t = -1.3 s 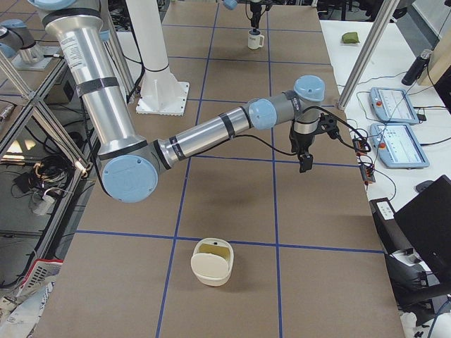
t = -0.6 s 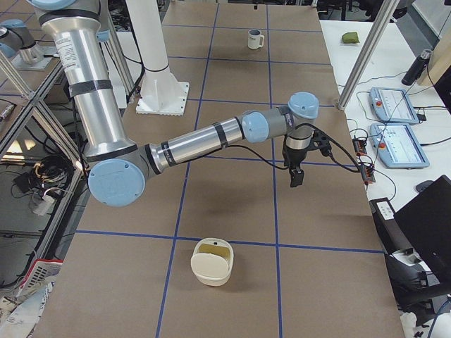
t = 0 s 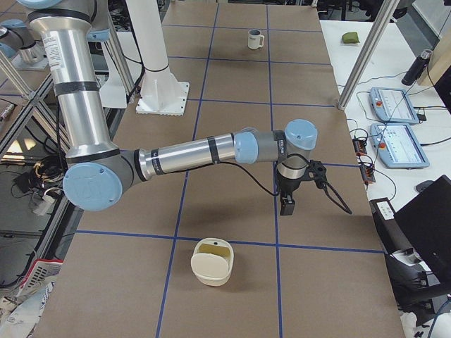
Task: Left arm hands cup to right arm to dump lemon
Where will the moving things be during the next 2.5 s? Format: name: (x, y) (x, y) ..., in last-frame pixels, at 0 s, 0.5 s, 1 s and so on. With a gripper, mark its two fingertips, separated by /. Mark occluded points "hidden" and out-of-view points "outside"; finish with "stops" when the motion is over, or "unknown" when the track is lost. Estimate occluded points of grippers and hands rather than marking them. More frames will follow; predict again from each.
robot's right gripper: (279, 191)/(284, 213) (266, 205)/(268, 229) (262, 207)/(264, 230) (262, 206)/(265, 229) stops

